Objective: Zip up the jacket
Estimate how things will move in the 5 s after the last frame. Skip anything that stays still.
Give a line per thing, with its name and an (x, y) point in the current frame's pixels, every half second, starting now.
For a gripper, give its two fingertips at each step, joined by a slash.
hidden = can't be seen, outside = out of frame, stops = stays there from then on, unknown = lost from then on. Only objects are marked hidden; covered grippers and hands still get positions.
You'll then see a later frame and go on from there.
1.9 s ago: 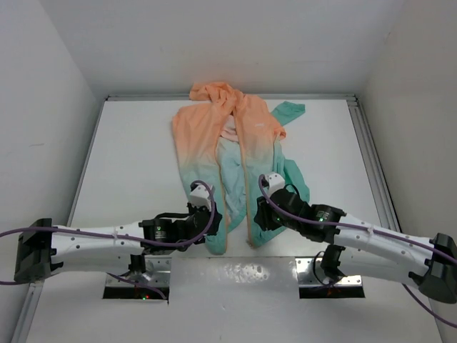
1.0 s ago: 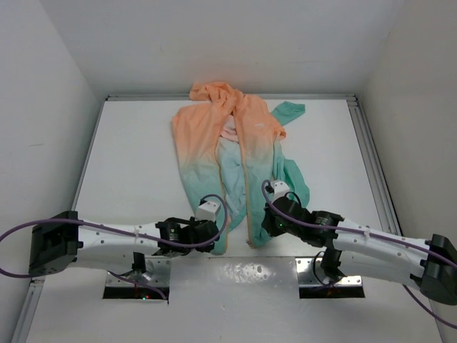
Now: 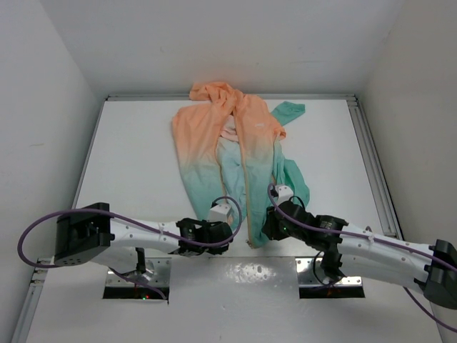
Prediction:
robot's left gripper: (219, 242)/(219, 242) (223, 225)/(223, 225) (222, 218)/(222, 218) (223, 220)/(223, 220) (223, 220)/(228, 222) (226, 221)/(230, 222) (224, 224)/(229, 226) (226, 221)/(232, 223) (229, 223)/(234, 225) (230, 222)/(232, 222) (229, 222)/(229, 222)
robot's right gripper: (262, 229)/(266, 227) (248, 224)/(248, 224) (226, 215)/(232, 215) (226, 216)/(228, 216) (228, 217)/(228, 217) (228, 216)/(228, 216) (230, 215)/(230, 215) (231, 217)/(231, 217) stops

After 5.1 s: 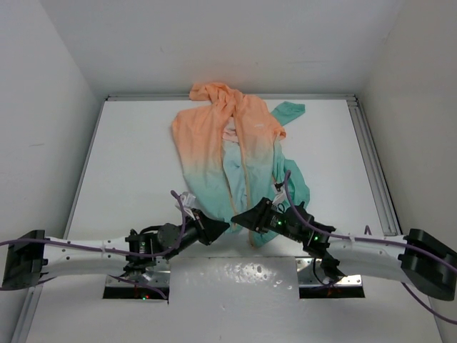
orange and teal jacket: (237, 162) (237, 161) (237, 161) (237, 161) (237, 161) (235, 158) (228, 155) stops
robot's left gripper: (228, 221)/(228, 221) (220, 210)/(220, 210) (217, 202)/(217, 202) (217, 205)/(217, 205) (218, 208)/(218, 208) (217, 206)/(217, 206) (214, 196)/(214, 196) (218, 199)/(218, 199) (221, 202)/(221, 202) stops
robot's right gripper: (233, 218)/(236, 219) (251, 227)/(251, 227) (253, 237)/(258, 236) (254, 239)/(261, 238) (256, 242)/(256, 242) (244, 228)/(244, 228) (237, 221)/(237, 221) (237, 215)/(237, 215) (238, 211)/(238, 211) stops

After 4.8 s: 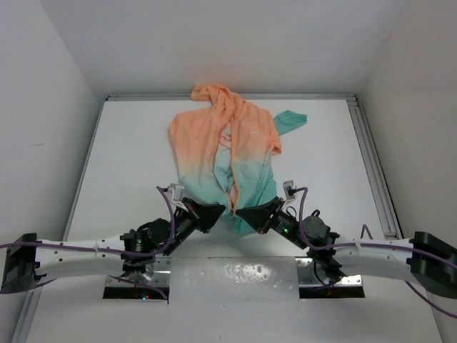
robot's left gripper: (223, 203)/(223, 203) (225, 205)/(225, 205) (217, 207)/(217, 207) (213, 208)/(213, 208) (217, 211)/(217, 211) stops
robot's right gripper: (238, 210)/(238, 210) (237, 210)/(237, 210) (235, 214)/(235, 214) (232, 219)/(232, 219) (232, 218)/(232, 218) stops

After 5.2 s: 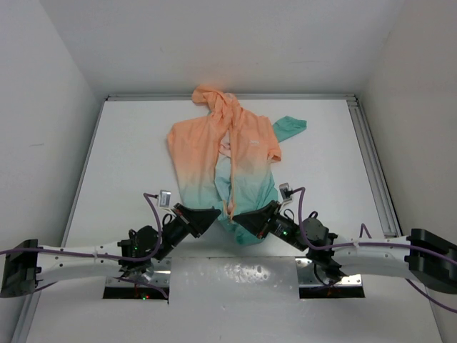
robot's left gripper: (220, 209)/(220, 209) (221, 210)/(221, 210) (222, 210)/(222, 210) (222, 212)/(222, 212) (224, 214)/(224, 214) (226, 215)/(226, 215) (227, 217)/(227, 217) (227, 218)/(227, 218) (226, 220)/(226, 220) (225, 222)/(225, 222) (223, 223)/(223, 223)

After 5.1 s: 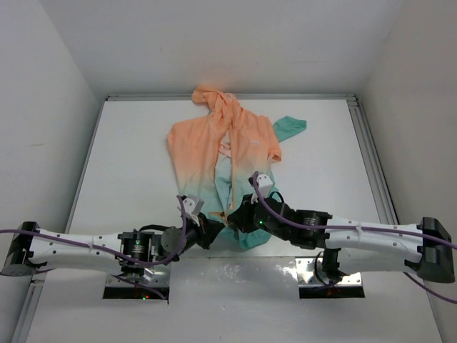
orange and teal jacket: (228, 168) (228, 168) (228, 168) (228, 168) (228, 169) (228, 170) (228, 171) (228, 175) (230, 175) (233, 172) (237, 161)
robot's left gripper: (223, 223)/(223, 223) (226, 225)/(226, 225) (226, 226)/(226, 226) (228, 227)/(228, 227) (231, 230)/(231, 230) (236, 234)/(236, 234) (235, 247)/(239, 252) (222, 236)/(228, 239) (171, 186)/(173, 185) (205, 164)/(206, 164) (200, 162)/(207, 159)
robot's right gripper: (230, 215)/(230, 215) (230, 214)/(230, 214) (229, 214)/(229, 214) (230, 215)/(230, 215) (232, 213)/(232, 213) (237, 215)/(237, 215) (244, 208)/(246, 208) (261, 206)/(261, 206) (274, 220)/(274, 220) (270, 221)/(270, 221) (260, 212)/(261, 212)

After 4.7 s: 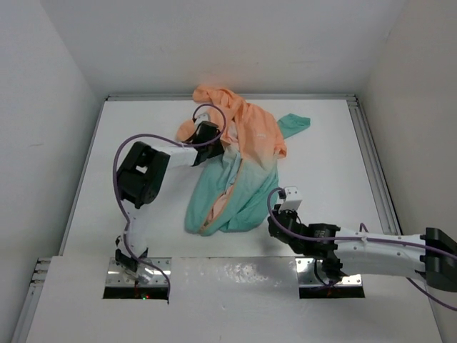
robot's left gripper: (217, 149)/(221, 148) (199, 193)/(199, 193) (185, 224)/(192, 222) (187, 232)/(193, 230) (194, 228)/(197, 227) (196, 227)/(196, 227) (200, 222)/(200, 222) (204, 218)/(204, 218) stops
robot's right gripper: (269, 217)/(269, 217) (259, 212)/(259, 212) (260, 213)/(260, 213) (262, 213)/(262, 213) (263, 213)/(263, 213) (257, 219)/(257, 219) (215, 236)/(215, 235) (209, 231)/(211, 226) (207, 225)/(210, 220) (210, 223)/(213, 219) (209, 218)/(209, 218)

